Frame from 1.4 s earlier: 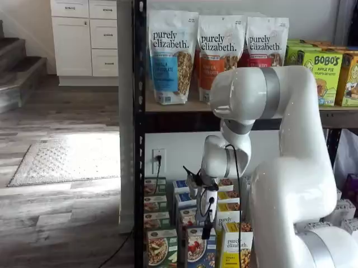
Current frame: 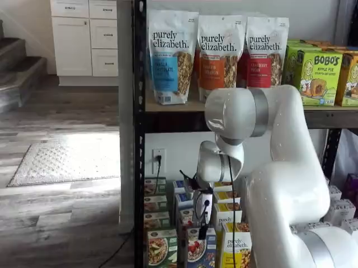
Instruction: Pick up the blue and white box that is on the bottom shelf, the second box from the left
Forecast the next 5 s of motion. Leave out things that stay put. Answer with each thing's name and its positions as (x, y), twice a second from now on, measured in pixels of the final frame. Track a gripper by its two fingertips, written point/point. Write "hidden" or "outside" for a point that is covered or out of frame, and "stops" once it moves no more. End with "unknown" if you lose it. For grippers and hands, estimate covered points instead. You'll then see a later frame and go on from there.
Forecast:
blue and white oatmeal box: (201, 251) (201, 251) (201, 251) (201, 251) (201, 251) (201, 251) (202, 254) (204, 258) (205, 263) (208, 267) (209, 267)
white gripper with black fingers: (201, 240)/(204, 229) (203, 243)/(205, 233) (203, 248)/(205, 238) (203, 250)/(205, 241) (204, 250)/(205, 243) (204, 250)/(205, 245) (204, 251)/(206, 246) (206, 255)/(208, 249) (207, 258)/(209, 252) (210, 262)/(212, 256) (210, 262)/(213, 256)

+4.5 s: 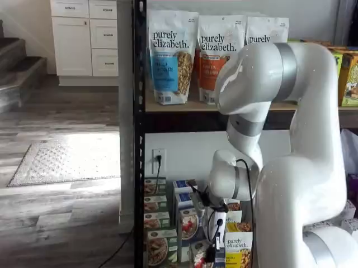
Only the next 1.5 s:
blue and white oatmeal box: (208, 267) (209, 267) (209, 257) (209, 246)
white gripper with black fingers: (210, 262)/(212, 256) (210, 262)/(213, 256) (211, 251)/(213, 245) (212, 240)/(214, 234)

